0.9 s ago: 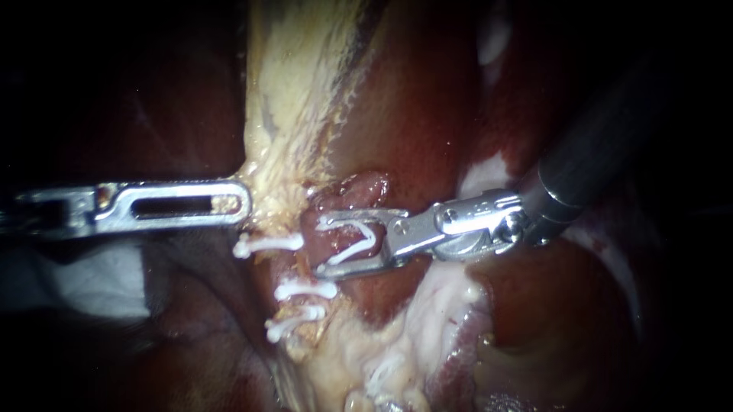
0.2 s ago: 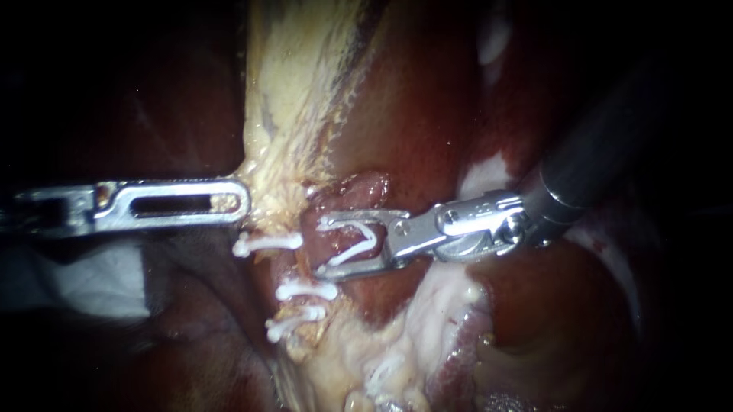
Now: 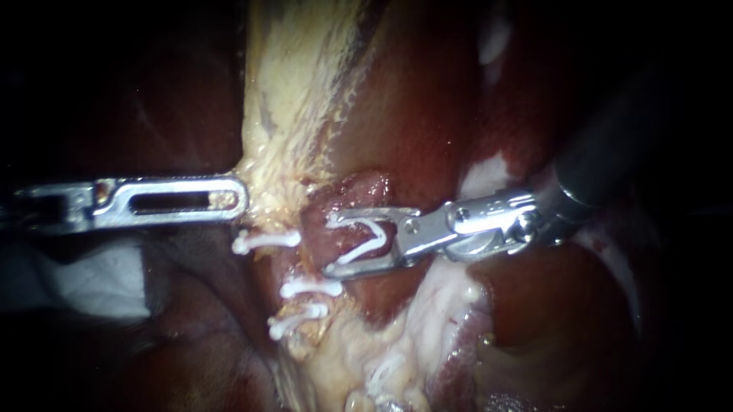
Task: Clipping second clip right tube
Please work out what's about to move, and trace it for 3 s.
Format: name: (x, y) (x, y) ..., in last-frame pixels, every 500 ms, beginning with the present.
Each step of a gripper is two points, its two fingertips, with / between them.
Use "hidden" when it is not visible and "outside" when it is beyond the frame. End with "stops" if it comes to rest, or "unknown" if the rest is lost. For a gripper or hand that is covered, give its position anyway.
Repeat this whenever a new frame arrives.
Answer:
white surgical clip: (359, 237) (389, 237) (376, 243) (341, 259) (331, 268) (317, 285) (308, 287)
right gripper: (329, 217)/(324, 271) (357, 212)/(352, 275) (341, 221)/(339, 283) (310, 235)/(306, 294) (301, 244)/(294, 302) (284, 257)/(276, 320) (273, 267)/(271, 325)

